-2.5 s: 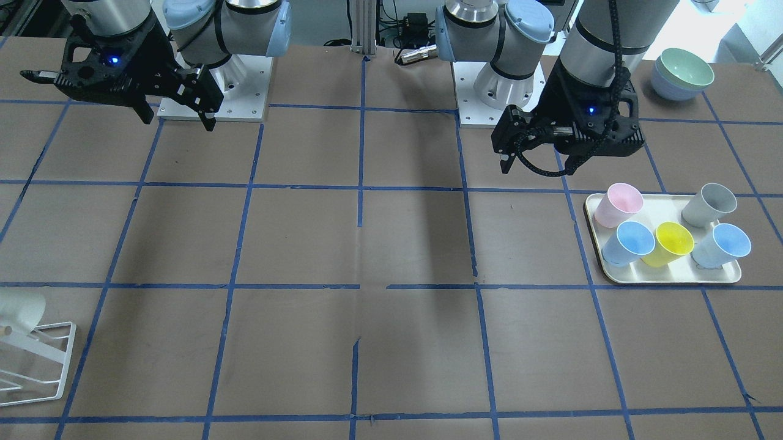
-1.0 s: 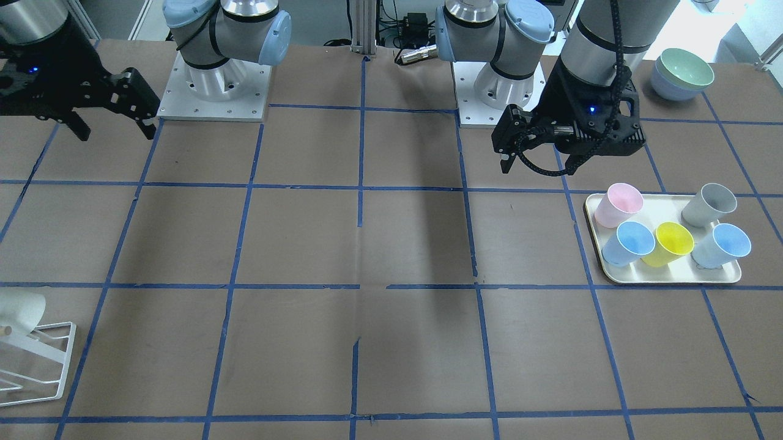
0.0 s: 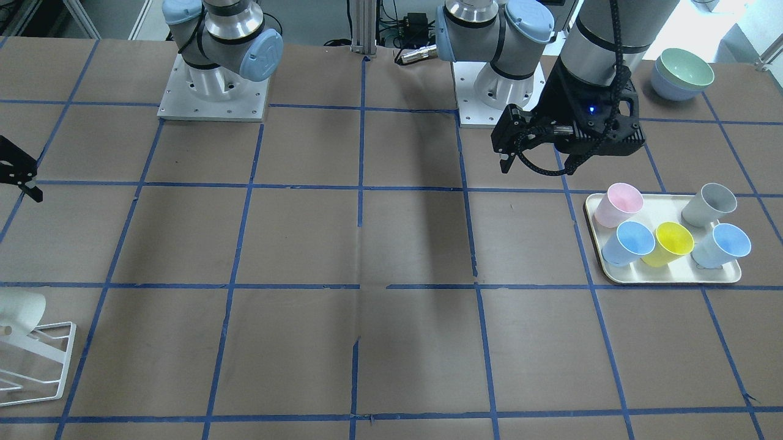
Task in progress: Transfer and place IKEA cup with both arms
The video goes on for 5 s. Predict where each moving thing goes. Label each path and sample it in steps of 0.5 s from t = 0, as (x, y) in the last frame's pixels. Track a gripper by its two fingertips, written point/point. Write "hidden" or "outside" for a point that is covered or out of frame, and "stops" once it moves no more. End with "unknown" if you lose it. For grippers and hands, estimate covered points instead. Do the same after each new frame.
robot's right gripper: (38, 200)/outside (11, 238)/outside (6, 261)/outside (9, 273)/outside (11, 284)/outside (18, 287)/outside (14, 293)/outside (14, 291)/outside (19, 294)/outside (21, 299)/outside (23, 302)/outside

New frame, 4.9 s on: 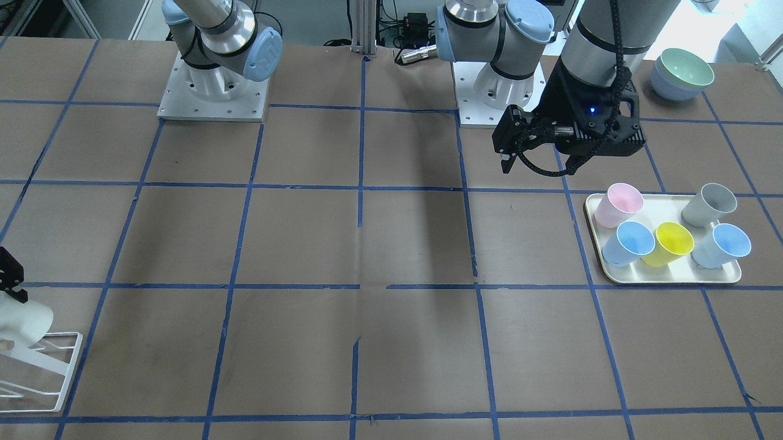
white cup: (22, 320) (17, 310) (12, 300) (12, 285) (25, 255) (39, 225) (120, 203) (219, 182) (319, 161) (350, 153) (360, 148)
robot's left gripper: (565, 171)/(507, 170) (567, 171)/(508, 170) (566, 171)/(508, 170) (572, 173)/(515, 172) (580, 179)/(530, 172) (534, 184)/(500, 170) (472, 180)/(453, 157) (434, 162)/(424, 127) (411, 148)/(404, 107) (400, 141)/(395, 93) (401, 150)/(395, 95)
robot's right gripper: (22, 301)/outside (20, 304)/outside (16, 282)/outside (0, 265)/outside outside (14, 202)/outside (179, 191)/(144, 214) (298, 157)/(276, 189) (335, 133)/(325, 170) (339, 132)/(335, 167) (351, 125)/(348, 160)

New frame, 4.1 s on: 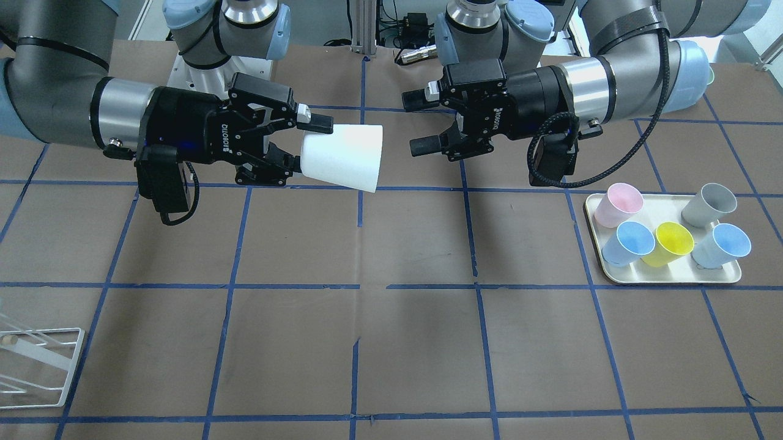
white cup: (343, 156) (352, 152) (362, 147) (372, 142) (374, 139) (377, 137) (411, 151) (475, 183) (541, 212) (634, 187) (714, 166)
robot's left gripper: (408, 147)/(402, 105) (399, 142)/(394, 91) (400, 149)/(395, 93) (390, 141)/(386, 87) (377, 125)/(375, 109) (376, 117)/(376, 114) (381, 120)/(381, 118) (426, 170)/(425, 168) (525, 200)/(523, 199) (645, 186)/(643, 186) (700, 156)/(698, 156)
robot's right gripper: (336, 130)/(329, 168) (340, 132)/(337, 166) (355, 123)/(352, 159) (364, 119)/(360, 155) (367, 117)/(364, 154) (366, 117)/(362, 155) (340, 120)/(339, 166) (294, 149)/(285, 183) (270, 160)/(238, 173) (217, 157)/(169, 153) (207, 126)/(149, 114)

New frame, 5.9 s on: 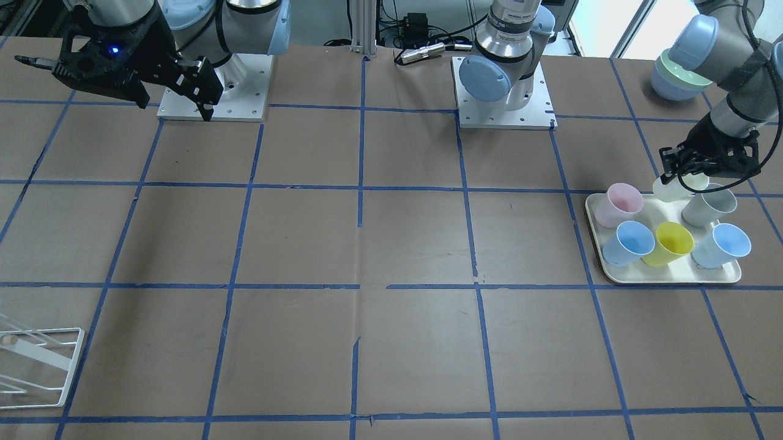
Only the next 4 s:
white cup: (679, 186) (671, 194) (667, 198) stops
robot's left gripper: (665, 181)/(663, 181) (653, 189)/(651, 189) (653, 194)/(651, 194) (654, 198)/(652, 198) (666, 199)/(645, 198) (692, 194)/(651, 191) (715, 184)/(667, 178) (664, 176)/(610, 172) (583, 153)/(528, 152)

